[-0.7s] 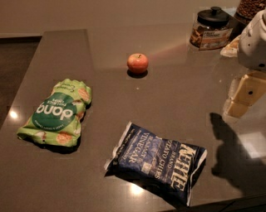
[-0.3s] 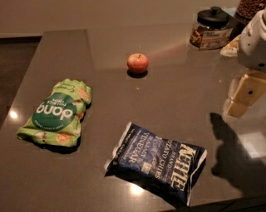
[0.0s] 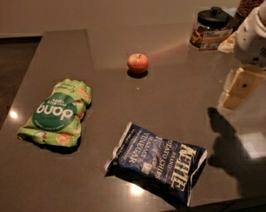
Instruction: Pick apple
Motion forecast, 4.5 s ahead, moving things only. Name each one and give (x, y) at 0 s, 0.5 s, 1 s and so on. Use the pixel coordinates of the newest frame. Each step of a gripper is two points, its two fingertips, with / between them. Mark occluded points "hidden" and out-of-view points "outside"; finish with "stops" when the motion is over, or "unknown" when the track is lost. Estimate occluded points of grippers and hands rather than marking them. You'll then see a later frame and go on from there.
red apple: (138, 63) (138, 63) (138, 63) (138, 63) (138, 63) (138, 63) (138, 63) (140, 62) (143, 60) (145, 59)
robot gripper: (224, 112)/(219, 48) (208, 93)/(209, 40) (190, 84)/(196, 39) (171, 79)/(182, 42) (151, 75)/(168, 45) (142, 76)/(158, 49) (135, 75)/(150, 51) (135, 71)/(148, 50) (136, 66)/(147, 50) (136, 63)/(146, 50)

